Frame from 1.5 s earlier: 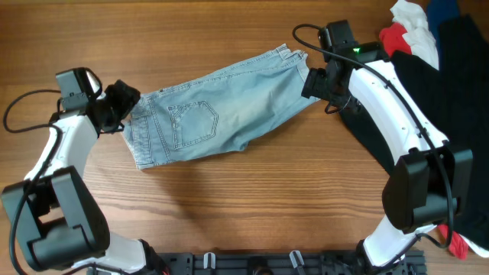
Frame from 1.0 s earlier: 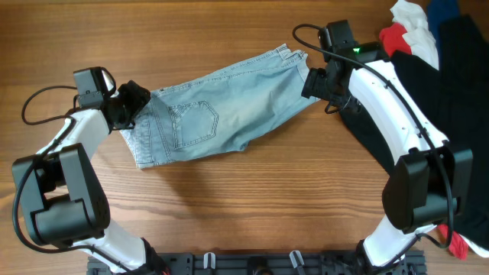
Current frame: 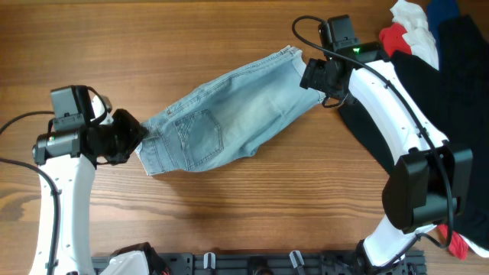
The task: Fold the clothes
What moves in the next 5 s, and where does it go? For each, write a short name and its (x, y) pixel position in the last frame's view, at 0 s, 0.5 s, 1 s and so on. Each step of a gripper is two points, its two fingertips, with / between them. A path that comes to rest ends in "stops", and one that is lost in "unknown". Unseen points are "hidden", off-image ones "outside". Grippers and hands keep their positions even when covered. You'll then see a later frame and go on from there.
light blue denim shorts: (228, 116) (227, 117) (226, 119) (228, 120) (230, 121) (215, 122) (212, 122) (215, 127) (211, 128) (206, 130) (204, 130)
robot's left gripper: (143, 130)/(143, 130) (133, 134)/(134, 133) (112, 145)/(138, 120) (146, 129)/(147, 127) (164, 148)/(164, 148) (139, 145)/(142, 143) (139, 146)/(142, 143) (139, 145)/(142, 142) (134, 145)/(139, 141) (128, 149)/(141, 139) (128, 149)/(141, 138)
robot's right gripper: (310, 82)/(342, 93) (310, 83)/(341, 94) (310, 84)/(341, 95) (311, 88)/(342, 98) (309, 88)/(342, 97) (291, 95)/(322, 98) (297, 105)/(300, 105) (319, 122)/(320, 122) (317, 102)/(331, 105) (299, 96)/(323, 92) (284, 107)/(304, 104)

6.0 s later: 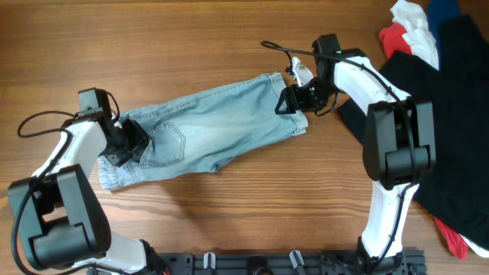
light blue denim shorts: (202, 131) (202, 131) (219, 126) (237, 120) (221, 123) (209, 124) (207, 125) (208, 127) (208, 127) (208, 127) (212, 126)
robot's left gripper: (126, 150)/(142, 137) (126, 150)/(142, 137) (119, 139)/(140, 120) (118, 139)/(140, 120) (119, 142)/(141, 122) (122, 152)/(144, 133) (123, 154)/(145, 135) (123, 154)/(145, 135) (134, 146)/(156, 125) (148, 136)/(171, 118) (158, 136)/(178, 118)
robot's right gripper: (277, 112)/(293, 111) (284, 114)/(285, 114) (299, 110)/(300, 110) (326, 84)/(327, 84) (235, 99)/(236, 99) (192, 111)/(193, 111) (180, 121)/(180, 121) (162, 142)/(183, 121) (231, 113)/(261, 104) (252, 88)/(285, 83) (253, 90)/(286, 85)

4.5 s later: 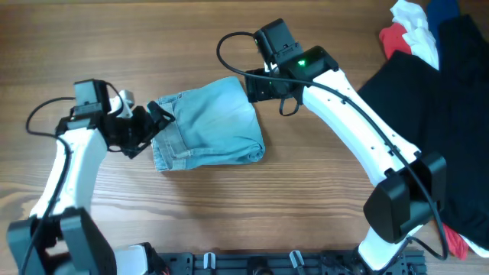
light blue denim shorts: (208, 127) (212, 126) (215, 125) (218, 124) (218, 124) (218, 124) (218, 124) (218, 124) (218, 124) (219, 121) (208, 117)
robot's left gripper: (148, 136)/(171, 118) (158, 136)/(178, 118) (165, 130)/(178, 118) (171, 124)/(184, 112) (168, 127)/(182, 113) (164, 123)/(179, 109) (171, 128)/(191, 117) (166, 128)/(187, 118) (173, 124)/(191, 117) (181, 111)/(181, 111) (158, 106)/(159, 106)

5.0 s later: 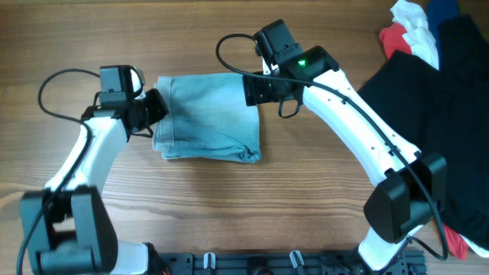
light blue denim shorts: (208, 117) (209, 118) (209, 118) (209, 118) (209, 118) (209, 117) (199, 108) (198, 107) (198, 107) (167, 105) (108, 84)
robot's left gripper: (158, 104)/(159, 104) (154, 125)/(170, 117) (140, 106)/(158, 98) (194, 133)/(219, 116) (201, 153)/(224, 129) (182, 140)/(205, 116) (148, 117)/(172, 95) (147, 129)/(172, 107) (159, 121)/(175, 106) (125, 108)/(126, 107) (65, 107)/(85, 78)
robot's right gripper: (248, 94)/(280, 89) (250, 106)/(273, 102) (262, 105)/(262, 105) (278, 98)/(287, 98) stops

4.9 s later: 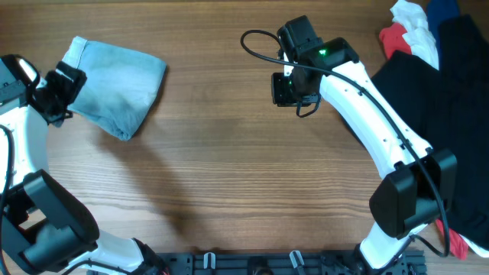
light blue denim shorts: (109, 84) (108, 84) (108, 84) (99, 80) (91, 76) (90, 76) (90, 76) (86, 76) stops
robot's left gripper: (61, 102)/(81, 74) (128, 87)/(153, 68) (148, 105)/(173, 88) (120, 99)/(144, 79) (138, 109)/(163, 91) (173, 89)/(205, 84) (140, 68)/(171, 60) (123, 57)/(154, 48) (123, 59)/(154, 50) (140, 67)/(170, 61) (118, 60)/(150, 53)
robot's right gripper: (278, 99)/(287, 99) (278, 99)/(287, 99) (278, 99)/(287, 99) (279, 101)/(288, 101) (276, 99)/(289, 99) (280, 86)/(302, 89) stops

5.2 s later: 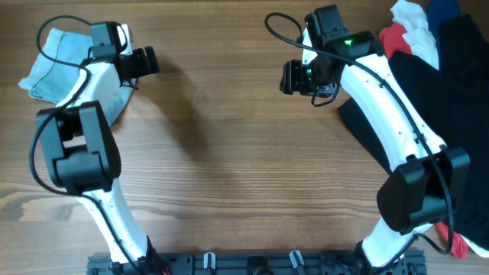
robot's left gripper: (118, 62)/(150, 55) (142, 54)/(178, 51) (177, 109)/(179, 109) (174, 118)/(174, 118) (175, 131)/(175, 131) (140, 133)/(185, 136) (146, 131)/(189, 133) stops
robot's right gripper: (282, 87)/(304, 89) (278, 68)/(303, 70) (317, 93)/(317, 93) (339, 84)/(339, 84) (361, 120)/(361, 120) (343, 130)/(384, 136) (334, 128)/(374, 135) (345, 107)/(389, 106) (348, 137)/(390, 132) (348, 137)/(389, 136) (333, 145)/(373, 138)

